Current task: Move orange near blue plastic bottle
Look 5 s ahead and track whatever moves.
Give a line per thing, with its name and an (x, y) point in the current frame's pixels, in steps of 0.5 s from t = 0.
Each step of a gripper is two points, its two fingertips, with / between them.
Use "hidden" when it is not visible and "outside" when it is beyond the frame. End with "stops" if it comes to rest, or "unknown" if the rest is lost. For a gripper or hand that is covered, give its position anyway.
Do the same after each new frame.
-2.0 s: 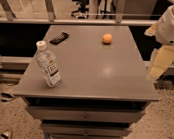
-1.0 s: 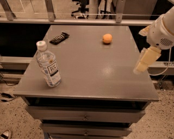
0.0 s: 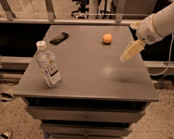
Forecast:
orange: (107, 39) (107, 39) (107, 39) (107, 39) (107, 39) (107, 39) (108, 38) (107, 37) (106, 36) (103, 37) (101, 39)
robot gripper: (122, 59)/(130, 26) (114, 55)/(127, 26) (107, 51)/(123, 26) (102, 47)/(120, 27) (101, 43)/(119, 27) (101, 42)/(116, 30) (103, 40)/(110, 33) (102, 39)/(108, 31) (101, 37)/(107, 30) (98, 39)/(103, 30) (96, 41)/(101, 33)

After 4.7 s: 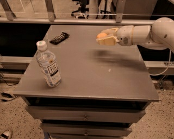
orange: (102, 38) (100, 39) (95, 45) (88, 53) (79, 64) (75, 70) (72, 74) (69, 77) (68, 78) (67, 79) (66, 79)
robot gripper: (97, 40)/(102, 32) (95, 42)/(100, 33) (91, 48)/(94, 38) (83, 58)/(86, 47) (75, 69)/(77, 57) (71, 76)/(72, 63) (68, 80)/(69, 67) (65, 82)/(66, 69) (64, 84)/(65, 71) (63, 84)/(64, 71) (66, 89)/(66, 67)

